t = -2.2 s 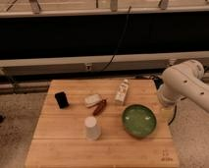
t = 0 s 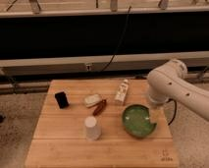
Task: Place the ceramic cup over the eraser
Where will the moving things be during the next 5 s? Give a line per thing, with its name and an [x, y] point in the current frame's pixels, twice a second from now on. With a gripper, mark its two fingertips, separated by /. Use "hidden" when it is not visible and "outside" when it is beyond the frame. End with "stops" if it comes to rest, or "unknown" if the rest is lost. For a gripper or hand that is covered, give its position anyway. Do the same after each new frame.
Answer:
robot's right gripper: [152, 122]/[144, 98] [145, 122]/[135, 99] [135, 123]/[123, 101] [125, 126]/[111, 105] [118, 128]/[102, 109] [111, 132]/[94, 115] [108, 134]/[90, 118] [104, 136]/[85, 121] [103, 136]/[84, 123] [102, 136]/[83, 124] [96, 131]/[87, 127]

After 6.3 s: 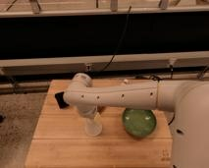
white ceramic cup: [93, 125] [93, 125] [93, 125] [93, 125] [93, 125] [93, 125] [93, 125] [92, 125] [86, 119] [76, 106] [66, 93]
robot's right gripper: [101, 127]/[81, 118] [91, 116]/[83, 113] [94, 118]/[84, 113] [101, 124]/[80, 114] [102, 126]/[80, 116] [103, 127]/[81, 117] [100, 126]/[86, 119] [93, 124]/[90, 123] [85, 115]/[84, 115] [73, 98]/[71, 98] [65, 88]/[64, 88]

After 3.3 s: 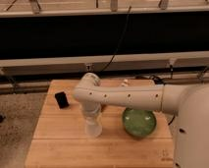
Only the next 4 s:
white ceramic cup: [93, 126] [90, 124] [80, 111] [70, 98] [63, 90] [61, 91] [59, 93] [62, 99] [65, 103]
robot's right gripper: [96, 125]/[89, 122] [90, 121]/[88, 120] [77, 105]/[76, 105] [67, 92]/[65, 91] [60, 85]/[59, 85] [56, 85]/[55, 84] [58, 90]/[56, 90] [65, 96]/[56, 95] [74, 103]/[55, 99]

